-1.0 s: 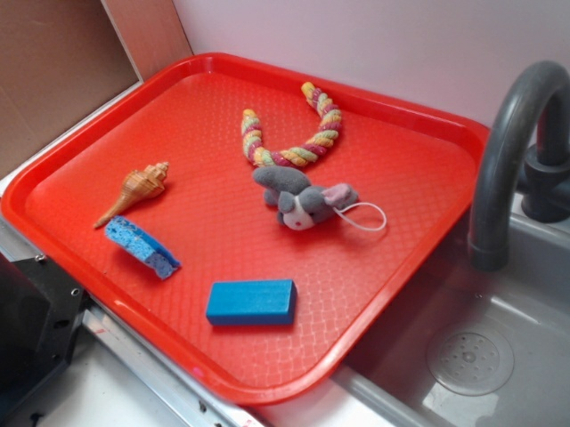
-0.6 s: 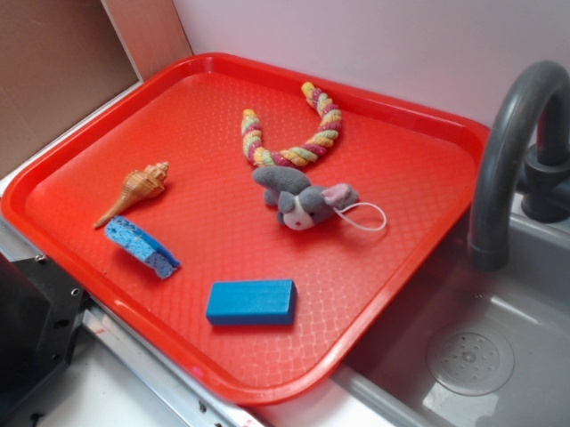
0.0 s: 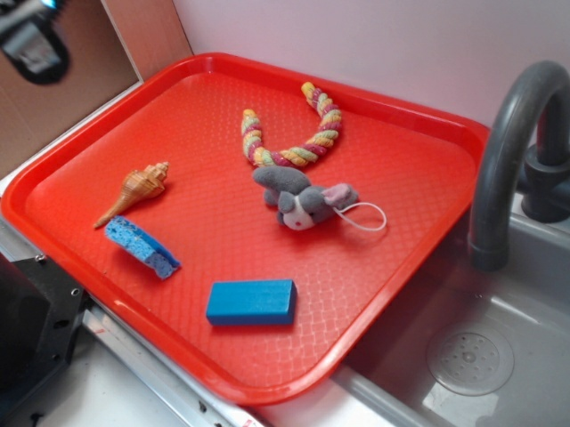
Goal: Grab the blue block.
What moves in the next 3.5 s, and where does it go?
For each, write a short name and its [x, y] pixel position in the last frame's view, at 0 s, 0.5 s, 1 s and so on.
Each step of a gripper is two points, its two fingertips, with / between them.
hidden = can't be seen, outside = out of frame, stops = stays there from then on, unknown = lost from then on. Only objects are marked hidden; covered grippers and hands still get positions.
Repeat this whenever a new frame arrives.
blue rectangular block: [252, 302] [252, 302] [252, 302] [252, 302] [252, 303] [252, 305] [230, 266] [181, 160]
robot's right gripper: [62, 38]/[72, 75] [178, 97]/[163, 150] [224, 187]/[211, 255] [259, 249]/[254, 320] [262, 282]/[260, 352] [271, 300]/[268, 359] [260, 292]/[261, 345] [194, 156]/[212, 197]

